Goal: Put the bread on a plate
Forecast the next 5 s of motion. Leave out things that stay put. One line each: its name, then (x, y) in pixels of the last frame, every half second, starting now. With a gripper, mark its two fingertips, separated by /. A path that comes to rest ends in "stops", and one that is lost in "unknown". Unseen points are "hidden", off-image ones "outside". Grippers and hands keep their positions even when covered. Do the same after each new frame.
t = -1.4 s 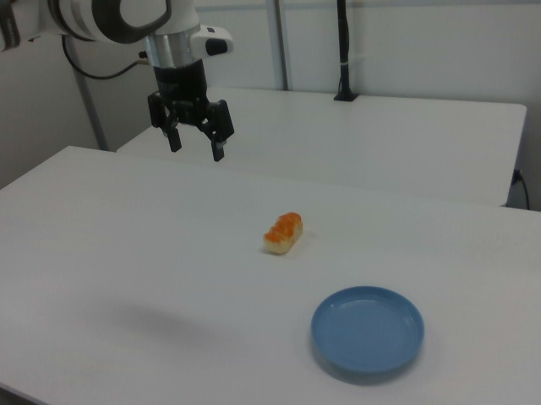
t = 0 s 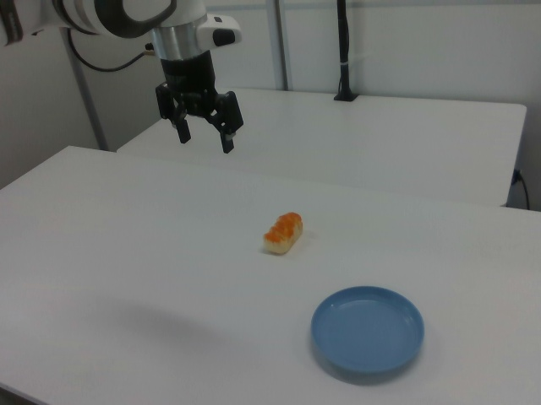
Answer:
orange-topped bread roll: (283, 233) (283, 233) (283, 233) (283, 233) (283, 233) (283, 233) (283, 233) (283, 233) (283, 233) (290, 223) (297, 212)
gripper: (227, 150)/(187, 142) (227, 150)/(188, 142) (229, 151)/(189, 143) (233, 153)/(194, 145) (256, 167)/(219, 158) (274, 198)/(240, 189) (275, 218)/(243, 210) (279, 227)/(248, 219) (286, 236)/(255, 229) (283, 240)/(267, 236) (290, 223)/(282, 221)

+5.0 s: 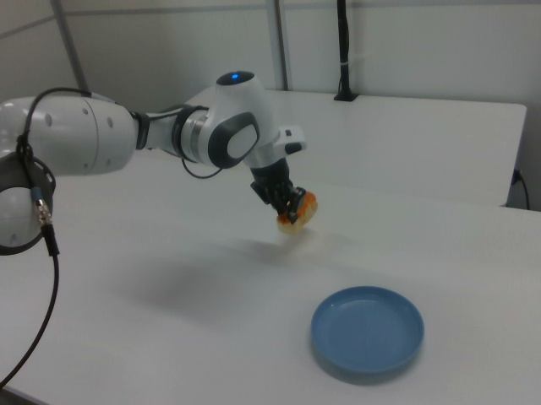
orange-topped bread roll: (298, 212) (328, 229) (353, 248) (358, 273) (363, 298) (365, 316) (362, 322) (360, 328) stops
gripper: (292, 222)/(283, 219) (327, 221)/(317, 219) (355, 263)/(343, 261) (359, 305)/(345, 303) (367, 320)/(353, 318) (378, 321)/(346, 318) (386, 310)/(337, 305) (316, 201)/(278, 181) (225, 147)/(192, 130) (227, 152)/(191, 141) (227, 161)/(190, 152)

